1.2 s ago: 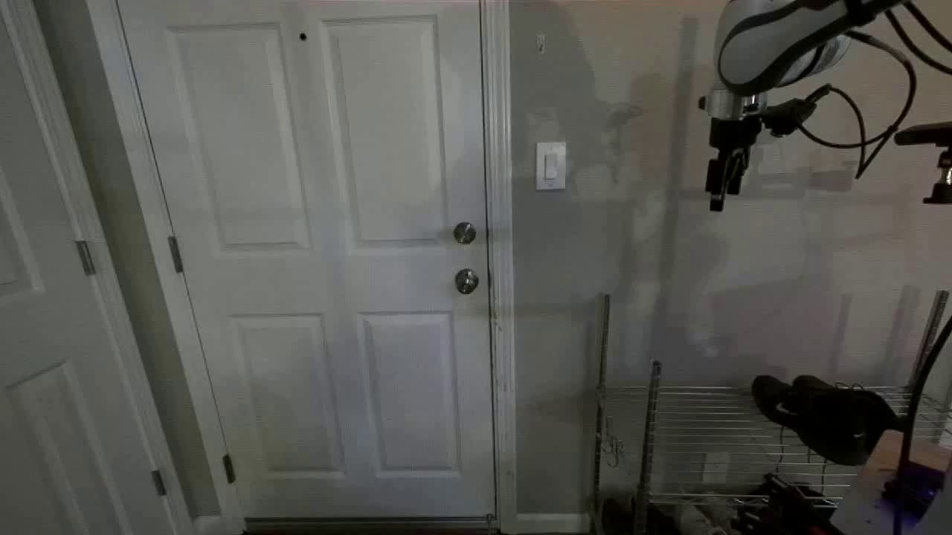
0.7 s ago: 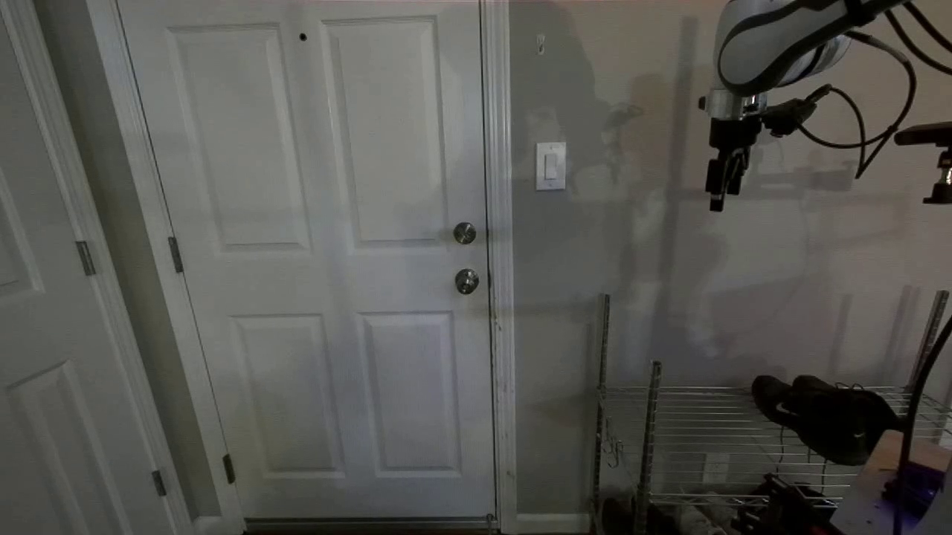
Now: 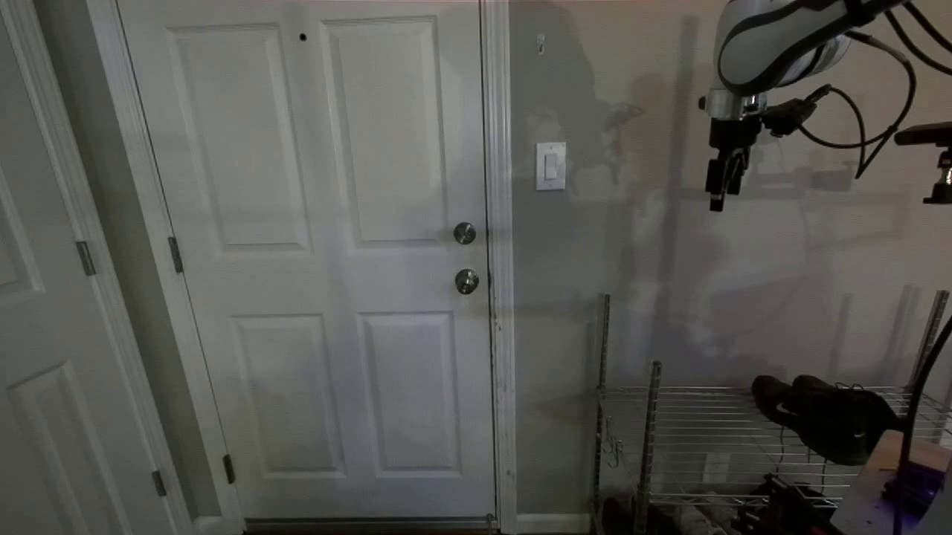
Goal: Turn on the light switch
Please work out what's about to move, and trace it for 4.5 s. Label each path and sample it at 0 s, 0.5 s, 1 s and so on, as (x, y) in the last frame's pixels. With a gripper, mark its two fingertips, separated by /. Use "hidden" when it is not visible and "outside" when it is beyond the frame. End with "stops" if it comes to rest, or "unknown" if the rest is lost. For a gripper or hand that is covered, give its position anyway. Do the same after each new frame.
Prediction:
black robot gripper: (716, 210)/(733, 193) (700, 209)/(716, 194) (658, 208)/(670, 196) (611, 207)/(617, 202) (595, 204)/(596, 202) (583, 199)/(584, 197) (574, 191)/(575, 190) (567, 182)/(569, 180) (561, 172)/(563, 170) (557, 166)/(558, 164)

